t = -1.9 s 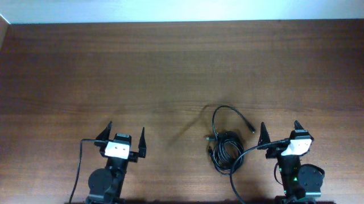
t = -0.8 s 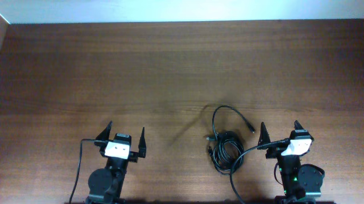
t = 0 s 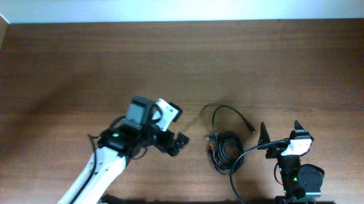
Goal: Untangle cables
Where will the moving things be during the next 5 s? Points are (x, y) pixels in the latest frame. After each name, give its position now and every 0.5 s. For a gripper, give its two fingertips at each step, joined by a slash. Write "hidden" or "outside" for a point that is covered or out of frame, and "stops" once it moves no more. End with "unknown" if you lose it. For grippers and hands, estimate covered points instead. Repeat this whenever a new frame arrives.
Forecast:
tangled black cables: (227, 147) (227, 147) (224, 145) (208, 139) (192, 135) (202, 133) (219, 131) (226, 131) (221, 125) (204, 116) (224, 122)
robot's left gripper: (166, 124)/(186, 138) (202, 139)/(224, 150) (215, 145)/(225, 147) (208, 132)/(209, 133) (179, 124)/(180, 124) (174, 126)/(175, 126) (213, 123)/(214, 123) (222, 122)/(222, 122) (217, 117)/(217, 117) (196, 108)/(196, 108) (218, 113)/(219, 113)
robot's right gripper: (263, 123)/(293, 121) (263, 123)/(293, 121) (263, 123)/(293, 121) (263, 123)/(293, 121) (259, 123)/(288, 119) (243, 132)/(265, 120) (239, 142)/(252, 131) (240, 139)/(250, 131) (242, 138)/(242, 138) (236, 144)/(251, 132) (239, 141)/(246, 134)

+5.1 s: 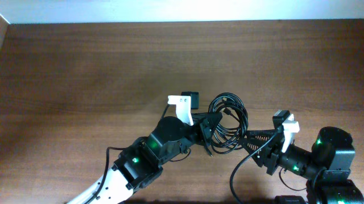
tangled black cables: (228, 124) (224, 124) (209, 122) (215, 121) (222, 131) (202, 127) (220, 142) (224, 135) (219, 134) (213, 133) (215, 134)
robot's left gripper: (220, 114)/(220, 114) (217, 114)/(217, 114) (189, 117)/(189, 117) (205, 110)/(205, 110) (218, 122)/(218, 123) (190, 118)/(190, 118) (210, 129)/(210, 129) (217, 123)/(217, 123) (197, 116)/(198, 116) (194, 121)/(194, 120) (205, 125)/(205, 125)
robot's right gripper: (239, 139)/(245, 133) (242, 138)/(242, 138) (241, 139)/(241, 139) (233, 143)/(247, 127) (243, 127)/(244, 127) (241, 130)/(241, 130) (239, 133)/(251, 117) (240, 134)/(241, 132) (241, 132)/(241, 132) (255, 112)/(265, 111) (236, 138)/(248, 120)

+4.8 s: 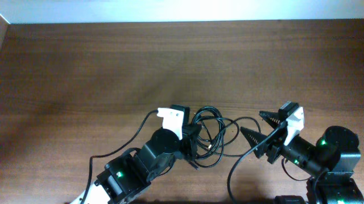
tangled black cables: (213, 135) (219, 132) (222, 129) (217, 131) (212, 131) (210, 127) (208, 122) (214, 137) (231, 141) (219, 137) (208, 132)
robot's left gripper: (198, 124)/(199, 124) (215, 123)/(215, 123) (215, 114)/(215, 114) (200, 116)/(201, 117) (201, 130)/(201, 130) (206, 136)/(206, 136) (191, 116)/(191, 116) (202, 124)/(203, 124) (219, 122)/(228, 132) (185, 110)/(214, 125) (156, 99)/(181, 100)
robot's right gripper: (242, 127)/(259, 113) (240, 134)/(241, 131) (240, 138)/(240, 138) (244, 120)/(244, 120) (253, 106)/(253, 106) (263, 102)/(264, 102) (260, 127)/(263, 128) (239, 131)/(251, 119) (237, 138)/(237, 137) (240, 130)/(240, 130) (237, 137)/(237, 137)

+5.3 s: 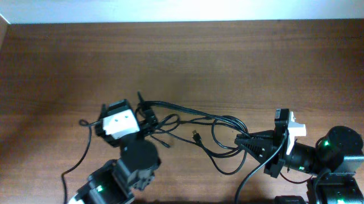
tangled black cables: (202, 130) (205, 132) (215, 135) (219, 140) (222, 156) (218, 159) (219, 154) (224, 144) (222, 143) stops
robot's left gripper: (106, 103)/(138, 92) (65, 115)/(103, 93) (145, 116)/(175, 132) (195, 110)/(219, 140) (220, 147)/(220, 147) (208, 145)/(208, 145) (214, 139)/(214, 139) (203, 126)/(206, 129) (170, 122)/(195, 132) (162, 123)/(192, 132) (163, 121)/(193, 131)
robot's right gripper: (237, 138)/(237, 138) (237, 139)/(237, 138) (237, 137)/(237, 137) (235, 146)/(235, 146) (234, 153)/(234, 152) (233, 149)/(240, 123) (237, 138)/(237, 138) (248, 115)/(248, 114) (250, 121)/(262, 117) (243, 134)/(257, 129) (244, 132)/(250, 129)

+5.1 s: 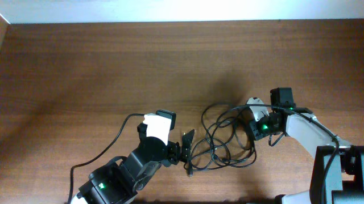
tangled black cables: (222, 140) (221, 126) (219, 132) (228, 154) (225, 154) (221, 155) (213, 145) (209, 139) (208, 141) (207, 138) (207, 134)
robot's left gripper: (163, 121)/(193, 131) (167, 115)/(197, 125) (167, 100)/(198, 111) (195, 109)/(217, 138) (188, 126)/(199, 163) (210, 155)/(210, 155) (183, 121)/(183, 121) (206, 125)/(206, 125) (193, 133)/(193, 133) (194, 136)/(194, 136) (178, 125)/(178, 125)
robot's right gripper: (245, 130)/(248, 129) (242, 107)/(242, 107) (240, 114)/(240, 114) (241, 131)/(241, 130) (242, 128)/(242, 128) (240, 133)/(240, 133) (248, 110)/(248, 110) (236, 110)/(252, 99) (243, 123)/(247, 106) (242, 119)/(246, 104) (251, 96)/(251, 95)

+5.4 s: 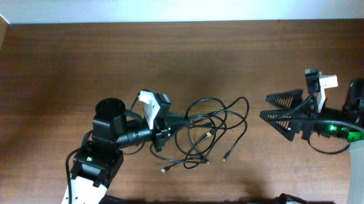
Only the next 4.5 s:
tangled black cables: (207, 131) (219, 132) (216, 130) (213, 124) (219, 125) (236, 140) (239, 139) (227, 133) (219, 126) (217, 124)
robot's left gripper: (189, 120)/(189, 120) (207, 125)/(207, 125) (213, 115)/(213, 115) (205, 103)/(205, 103) (207, 107)/(207, 107) (225, 127)/(225, 127) (226, 126)/(226, 126) (201, 120)/(201, 120) (191, 115)/(191, 115) (197, 113)/(197, 113)
robot's right gripper: (262, 113)/(266, 99) (255, 116)/(254, 107) (255, 110)/(254, 109) (257, 106)/(253, 102) (277, 93)/(308, 85) (265, 117)/(281, 87) (269, 105)/(269, 105) (268, 92)/(268, 92) (270, 89)/(270, 89) (267, 95)/(267, 95)

